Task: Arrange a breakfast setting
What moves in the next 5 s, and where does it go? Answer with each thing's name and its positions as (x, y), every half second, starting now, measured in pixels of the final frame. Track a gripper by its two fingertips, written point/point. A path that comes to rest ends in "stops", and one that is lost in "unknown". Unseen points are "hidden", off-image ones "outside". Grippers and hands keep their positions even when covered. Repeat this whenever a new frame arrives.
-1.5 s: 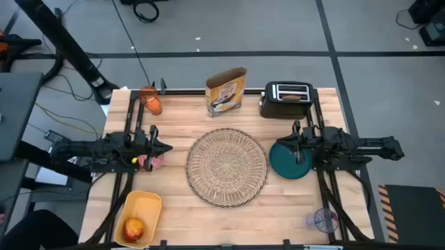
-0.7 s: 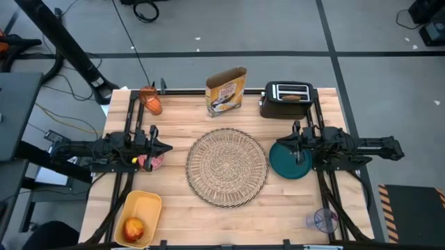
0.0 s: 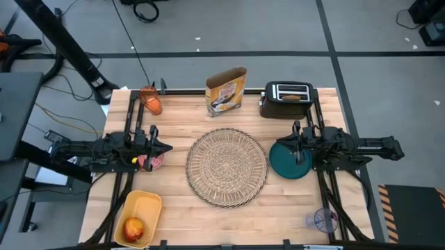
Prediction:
teal plate: (291, 159) (291, 159) (291, 159) (291, 159) (291, 159) (291, 159) (291, 159) (291, 159) (291, 159) (291, 155) (271, 161)
robot's left gripper: (173, 148)/(173, 148) (173, 148)/(173, 148) (173, 148)/(173, 148) (173, 148)/(173, 148) (173, 148)/(173, 148) (173, 148)/(173, 148) (173, 148)/(173, 148) (172, 147)/(172, 147) (172, 148)/(172, 148) (169, 160)/(169, 160) (170, 161)/(170, 161)
robot's right gripper: (276, 141)/(276, 140) (276, 141)/(276, 140) (276, 141)/(276, 140) (283, 129)/(283, 128) (273, 140)/(273, 139) (264, 165)/(264, 164) (255, 180)/(255, 180) (274, 178)/(276, 176) (275, 174)/(279, 169) (280, 173)/(280, 173) (268, 170)/(268, 170)

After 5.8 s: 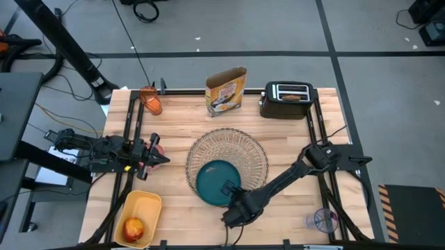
teal plate: (218, 183) (208, 187) stops
robot's right gripper: (237, 193)/(237, 193) (226, 197)/(226, 196) (229, 200)/(226, 197) (234, 166)/(234, 157) (277, 118)/(281, 111) (289, 102)/(291, 95) (290, 99)/(291, 96) (290, 100)/(290, 99) (295, 94)/(295, 93) (281, 99)/(281, 99) (246, 135)/(246, 135)

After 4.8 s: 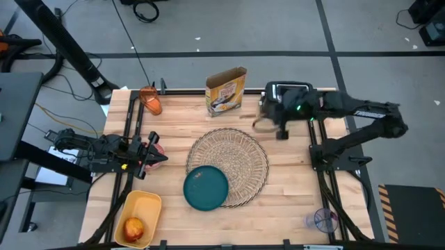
slice of toast: hidden (218, 163) (214, 172) (209, 181) (204, 190) stops
pink patterned bowl: (151, 157) (151, 157) (151, 157) (151, 157) (151, 157) (151, 157) (151, 157) (151, 157) (151, 157) (156, 154) (168, 150)
robot's left gripper: (168, 159)/(168, 159) (168, 159)/(168, 159) (164, 167)/(164, 167) (162, 171)/(162, 171) (169, 168)/(168, 169) (167, 159)/(167, 162) (160, 158)/(162, 162) (160, 162)/(163, 164) (160, 162)/(165, 166) (161, 164)/(162, 165) (173, 163)/(173, 164)
robot's right gripper: (261, 117)/(261, 116) (229, 162)/(229, 162) (213, 190)/(213, 190) (211, 189)/(210, 189) (213, 192)/(210, 189) (218, 194)/(213, 185) (222, 177)/(218, 162) (223, 171)/(220, 156) (224, 170)/(221, 155) (232, 172)/(229, 157) (245, 169)/(244, 155)

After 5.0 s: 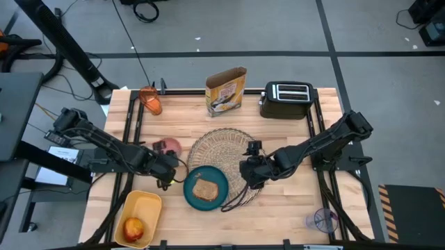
pink patterned bowl: (168, 150) (200, 147) (222, 146) (226, 151) (230, 155) stops
robot's left gripper: (173, 163)/(173, 164) (205, 159)/(205, 159) (226, 163)/(225, 163) (227, 167)/(227, 168) (226, 166)/(225, 169) (223, 157)/(221, 164) (220, 92)/(223, 104) (205, 78)/(211, 89) (207, 78)/(211, 90) (206, 81)/(211, 92) (206, 75)/(211, 87)
robot's right gripper: (245, 169)/(244, 155) (260, 164)/(262, 151) (266, 175)/(268, 162) (270, 180)/(273, 167) (268, 180)/(271, 168) (264, 175)/(267, 162) (258, 173)/(261, 159) (260, 178)/(263, 165) (263, 182)/(264, 169) stops

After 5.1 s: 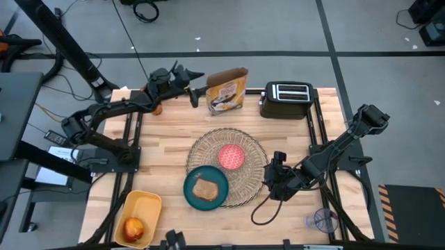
yellow cereal box: (227, 92) (229, 92) (229, 90) (228, 90) (228, 89) (228, 89) (228, 84) (223, 77) (218, 89) (222, 94) (230, 97)
robot's left gripper: (204, 74)/(210, 86) (208, 79)/(213, 91) (206, 76)/(211, 87) (210, 81)/(215, 91) (218, 91)/(221, 102) (219, 92)/(222, 99) (222, 90)/(222, 90) (212, 80)/(212, 80) (208, 94)/(208, 94) (214, 100)/(214, 101) (216, 100)/(216, 100)
robot's right gripper: (263, 182)/(264, 168) (262, 180)/(264, 166) (262, 181)/(264, 167) (261, 180)/(263, 167) (257, 180)/(258, 166) (259, 168)/(260, 153) (258, 166)/(261, 151) (246, 152)/(252, 139) (241, 130)/(247, 112) (251, 121)/(256, 102) (254, 117)/(257, 104)

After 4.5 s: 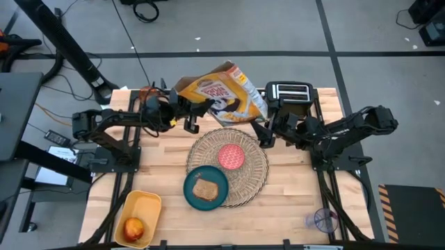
yellow cereal box: (222, 94) (230, 97) (237, 101) (252, 108) (268, 117) (272, 140) (268, 146) (266, 143) (264, 143) stops
robot's left gripper: (214, 100)/(214, 101) (216, 100)/(216, 100) (208, 100)/(204, 109) (212, 98)/(209, 109) (224, 132)/(223, 141) (217, 130)/(220, 140) (215, 136)/(218, 145) (214, 137)/(217, 146) (211, 142)/(214, 151) stops
robot's right gripper: (251, 121)/(256, 102) (254, 117)/(257, 104) (265, 120)/(267, 107) (278, 120)/(281, 108) (297, 129)/(297, 116) (303, 145)/(300, 133) (291, 146)/(289, 134) (289, 145)/(287, 133) (288, 145)/(285, 133) (286, 145)/(283, 133) (284, 146)/(281, 135)

